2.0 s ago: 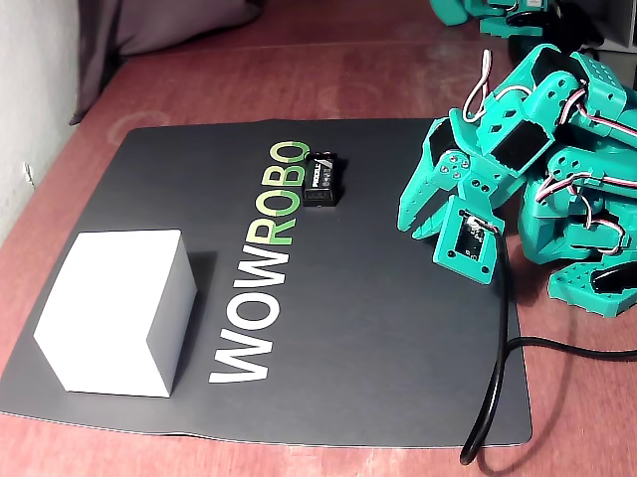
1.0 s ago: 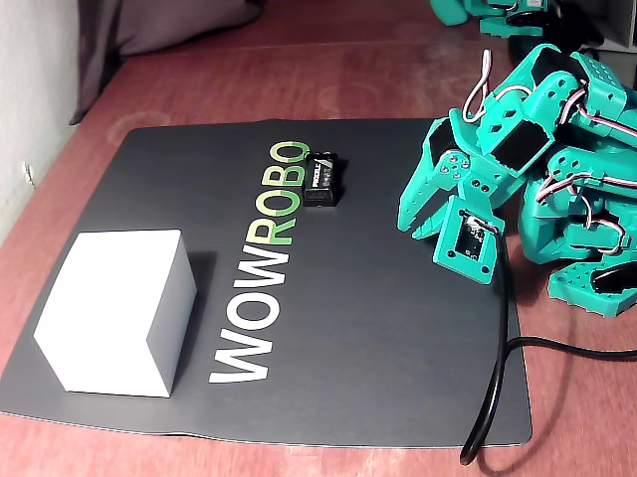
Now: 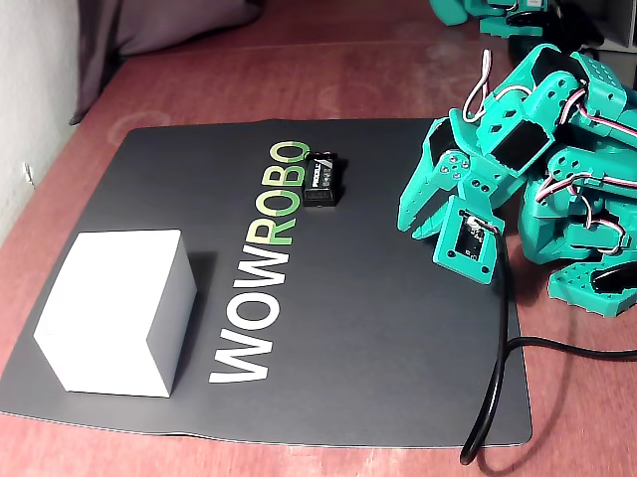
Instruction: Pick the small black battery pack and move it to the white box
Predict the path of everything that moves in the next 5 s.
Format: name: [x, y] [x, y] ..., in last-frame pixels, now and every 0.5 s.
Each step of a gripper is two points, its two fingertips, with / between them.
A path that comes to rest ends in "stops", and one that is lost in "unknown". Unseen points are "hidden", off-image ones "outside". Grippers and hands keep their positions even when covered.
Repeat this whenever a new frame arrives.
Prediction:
gripper: [401, 235]/[401, 230] [401, 235]/[401, 230] [401, 235]/[401, 230] [401, 235]/[401, 230] [401, 235]/[401, 230] [396, 227]/[396, 223] [350, 173]/[351, 169] [342, 160]/[344, 156] [308, 127]/[309, 123] [310, 149]/[310, 141] [313, 158]/[314, 142]

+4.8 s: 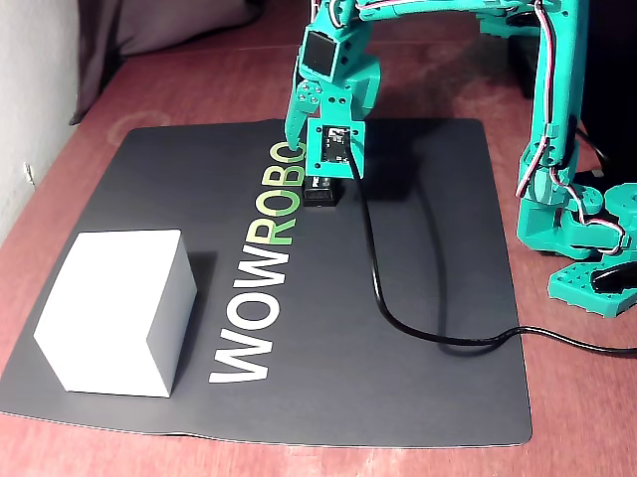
gripper: [313, 158]/[314, 143] [313, 160]/[317, 144] [322, 177]/[325, 161] [327, 193]/[330, 178] [330, 200]/[333, 185] [327, 202]/[329, 187] [324, 204]/[325, 190] [337, 207]/[338, 194] [343, 208]/[344, 195] [326, 196]/[327, 184] [327, 200]/[328, 188]

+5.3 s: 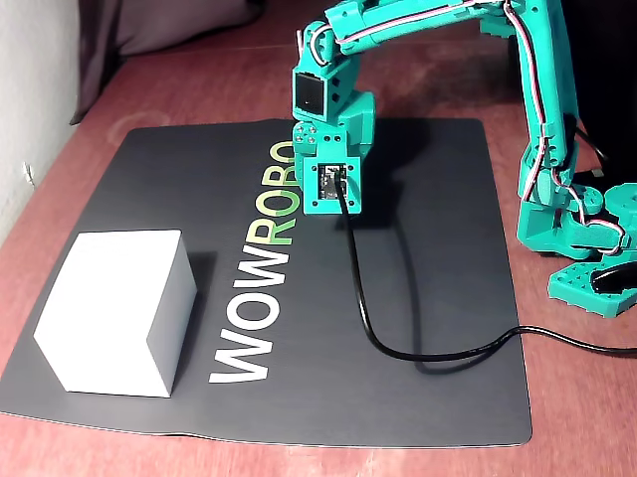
small black battery pack: hidden hidden hidden hidden [152, 123] [108, 170] [106, 229] [114, 260] [115, 272] [107, 269] [107, 330]
gripper: [327, 204]/[328, 193] [327, 204]/[328, 192] [318, 188]/[319, 176] [268, 162]/[267, 148] [168, 134]/[165, 117] [96, 179]/[91, 161] [114, 254]/[102, 237] [125, 270]/[108, 255] [128, 285]/[109, 272] [119, 283]/[101, 269] [118, 283]/[84, 256]

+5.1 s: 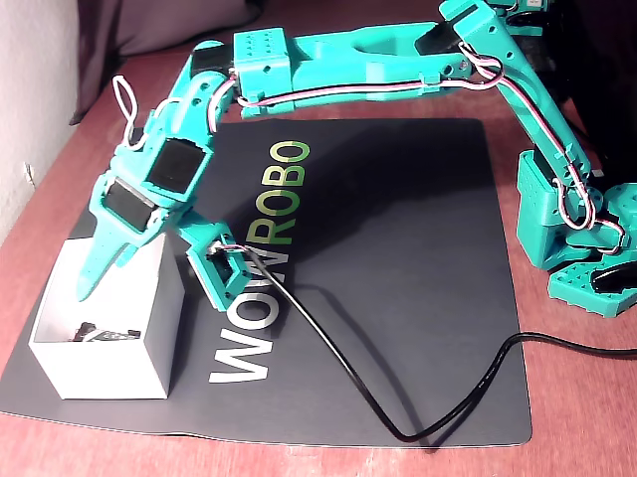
gripper: [118, 283]/[82, 254] [117, 275]/[83, 244] [112, 134]/[113, 102] [230, 115]/[238, 89] [335, 158]/[346, 134] [356, 178]/[365, 154] [359, 198]/[363, 172] [374, 218]/[376, 191] [400, 236]/[400, 222] [402, 239]/[402, 232] [403, 238]/[403, 238]

